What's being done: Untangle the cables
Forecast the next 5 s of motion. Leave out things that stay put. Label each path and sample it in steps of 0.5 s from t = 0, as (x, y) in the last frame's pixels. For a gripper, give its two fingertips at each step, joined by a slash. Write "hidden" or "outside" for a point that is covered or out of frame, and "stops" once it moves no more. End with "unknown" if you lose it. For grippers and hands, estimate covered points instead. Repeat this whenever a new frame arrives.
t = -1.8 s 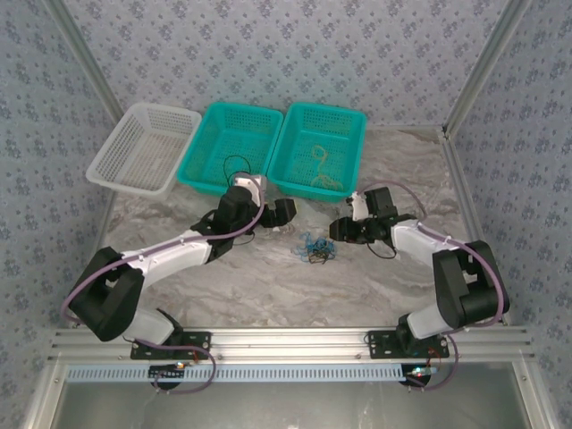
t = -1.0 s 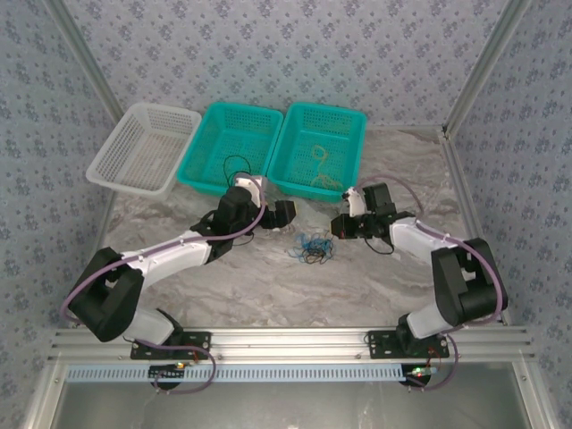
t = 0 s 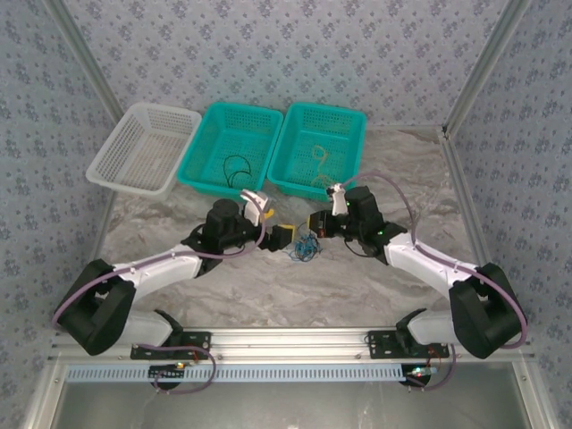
black cable: (307, 242) (305, 237) (305, 237) (306, 232) (308, 231) (311, 222) (311, 218) (310, 221) (306, 224) (302, 224) (299, 222)
blue cable: (302, 247) (301, 240) (302, 240) (303, 237) (306, 238) (309, 231) (307, 233) (307, 239) (304, 241) (298, 240) (295, 239)
tangled cable bundle: (306, 246) (304, 240) (304, 240) (305, 236) (308, 240) (311, 233) (310, 234) (310, 240) (307, 242) (302, 240) (299, 238)
robot's left gripper: (274, 213)/(294, 228) (290, 219)/(306, 240) (303, 218)/(312, 229) (308, 218)/(313, 222) (305, 226)/(313, 233) (305, 228)/(316, 236) (301, 230)/(316, 240) (296, 215)/(314, 235) (310, 211)/(313, 214) (306, 207)/(306, 207) (301, 204)/(301, 204)
robot's right gripper: (308, 220)/(308, 220) (303, 215)/(304, 215) (300, 214)/(300, 214) (302, 209)/(302, 209) (309, 202)/(309, 202) (316, 194)/(316, 194) (320, 185)/(320, 184) (314, 189)/(314, 189) (309, 190)/(309, 190) (300, 200)/(319, 200) (303, 232)/(326, 226)

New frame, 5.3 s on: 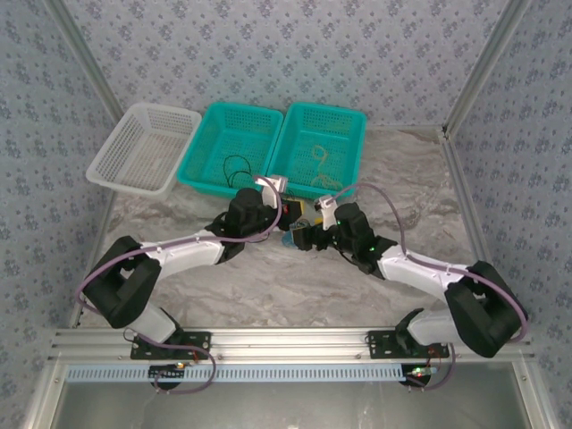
black cable: (299, 221) (297, 220) (290, 214) (275, 208) (247, 207) (221, 216) (158, 225) (127, 223) (168, 208) (224, 189) (216, 151)
blue cable: (294, 239) (294, 240) (295, 239) (302, 239) (314, 239) (329, 238) (351, 236) (357, 229) stops
tangled cable bundle: (298, 238) (299, 239) (299, 238) (306, 240) (317, 240) (332, 239) (354, 236) (361, 229) stops
robot's left gripper: (303, 204)/(303, 204) (305, 205)/(305, 205) (294, 195)/(294, 195) (257, 177)/(257, 177) (196, 174)/(196, 174) (125, 191)/(125, 191) (92, 212)/(92, 212) (94, 212)/(94, 212) (154, 183)/(154, 183) (190, 150)/(190, 150) (186, 87)/(186, 87)
robot's right gripper: (294, 231)/(314, 222) (289, 220)/(302, 213) (290, 216)/(298, 213) (303, 230)/(311, 227) (322, 237)/(332, 234) (339, 236)/(352, 235) (361, 236)/(370, 237) (373, 233)/(381, 237) (323, 236)/(341, 235) (325, 224)/(355, 222) (330, 222)/(361, 221)

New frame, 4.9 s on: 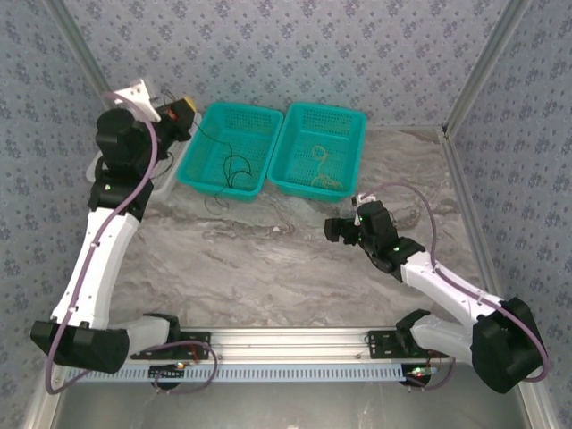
black cable: (213, 159) (231, 119) (234, 103) (243, 125) (245, 145) stops
blue cable: (357, 225) (357, 225) (357, 225) (357, 225) (358, 226) (359, 229) (359, 230) (359, 230) (358, 230) (347, 236) (323, 248)
tangled cable bundle: (361, 226) (361, 226) (361, 226) (361, 226) (361, 227) (363, 228) (363, 229) (363, 229) (362, 228) (352, 234) (328, 243)
robot's left gripper: (189, 101)/(189, 101) (189, 39)/(189, 39) (210, 28)/(210, 28) (206, 62)/(228, 60) (197, 74)/(227, 70) (191, 105)/(221, 101) (196, 160)/(223, 151) (189, 192)/(213, 181) (189, 197)/(213, 186) (195, 200)/(218, 189) (222, 200)/(244, 194)
robot's right gripper: (330, 222)/(360, 221) (331, 222)/(362, 222) (337, 226)/(368, 226) (341, 227)/(373, 227) (342, 226)/(374, 227) (355, 223)/(385, 231) (365, 216)/(393, 229) (364, 212)/(390, 223) (361, 219)/(381, 225) (362, 223)/(364, 224) (331, 234)/(332, 234)

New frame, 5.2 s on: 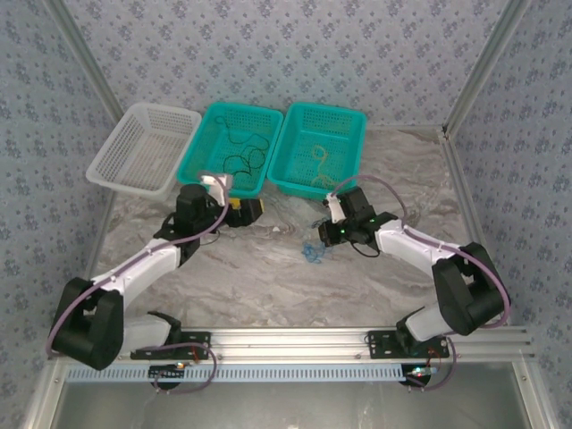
blue cable: (313, 251) (307, 253) (312, 252) (312, 252) (312, 252) (312, 252) (312, 252) (313, 248) (305, 243) (290, 237) (281, 236)
tangled cable bundle: (318, 243) (314, 245) (319, 247) (319, 247) (320, 247) (321, 247) (321, 247) (334, 245) (347, 244) (348, 241) (343, 240)
robot's left gripper: (240, 202)/(261, 203) (261, 231)/(278, 234) (276, 248)/(288, 249) (294, 253)/(303, 254) (292, 249)/(305, 251) (296, 250)/(309, 253) (299, 256)/(304, 257) (296, 255)/(296, 255) (268, 247)/(268, 247) (246, 235)/(246, 235) (230, 235)/(230, 235)
robot's right gripper: (321, 233)/(322, 233) (317, 235)/(318, 235) (325, 239)/(326, 239) (325, 238)/(326, 239) (325, 239)/(326, 239) (325, 238)/(326, 239) (325, 238)/(326, 238) (336, 237)/(337, 237) (359, 238)/(361, 238) (360, 237)/(362, 238) (350, 233)/(351, 233)

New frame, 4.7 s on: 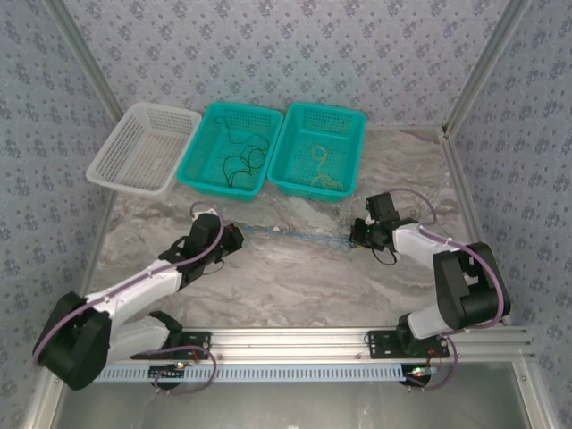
blue cable: (284, 234) (279, 238) (285, 246) (285, 248) (284, 243) (283, 237) (282, 231) (276, 227) (270, 223) (272, 212) (263, 207)
tangled cable bundle: (347, 240) (341, 240) (325, 243) (318, 244) (319, 247) (321, 251) (324, 255) (321, 254) (319, 253) (322, 250) (324, 248)
robot's left gripper: (238, 233)/(238, 233) (233, 238)/(234, 237) (261, 239)/(278, 241) (295, 229)/(305, 235) (306, 229)/(306, 229) (284, 208)/(284, 208) (281, 205)/(281, 205) (272, 195)/(272, 195) (265, 186)/(265, 186) (227, 178)/(227, 178) (196, 188)/(196, 188)
robot's right gripper: (356, 236)/(357, 237) (349, 234)/(351, 234) (329, 232)/(330, 231) (320, 235)/(321, 235) (318, 234)/(319, 233) (327, 243)/(330, 242) (314, 237)/(330, 232) (293, 243)/(308, 236) (281, 240)/(293, 233) (297, 230)/(298, 230) (319, 221)/(320, 221)

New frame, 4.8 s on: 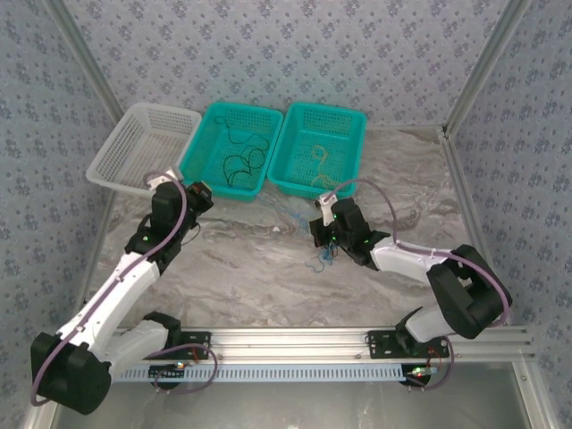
blue cable: (273, 206) (247, 210) (222, 214) (197, 213) (173, 193) (155, 137) (143, 123) (147, 159) stops
robot's left gripper: (204, 187)/(204, 187) (189, 190)/(189, 190) (173, 192)/(173, 192) (167, 191)/(167, 191) (154, 162)/(154, 162) (128, 102)/(128, 102) (102, 88)/(102, 88) (104, 117)/(129, 97) (108, 126)/(134, 106) (148, 130)/(174, 112) (211, 156)/(237, 146)
robot's right gripper: (311, 223)/(312, 222) (327, 224)/(327, 223) (337, 226)/(338, 227) (327, 222)/(351, 224) (335, 214)/(363, 219) (341, 214)/(369, 220) (343, 216)/(372, 221) (345, 216)/(375, 222) (346, 217)/(375, 223) (343, 224)/(372, 231) (337, 232)/(359, 236)

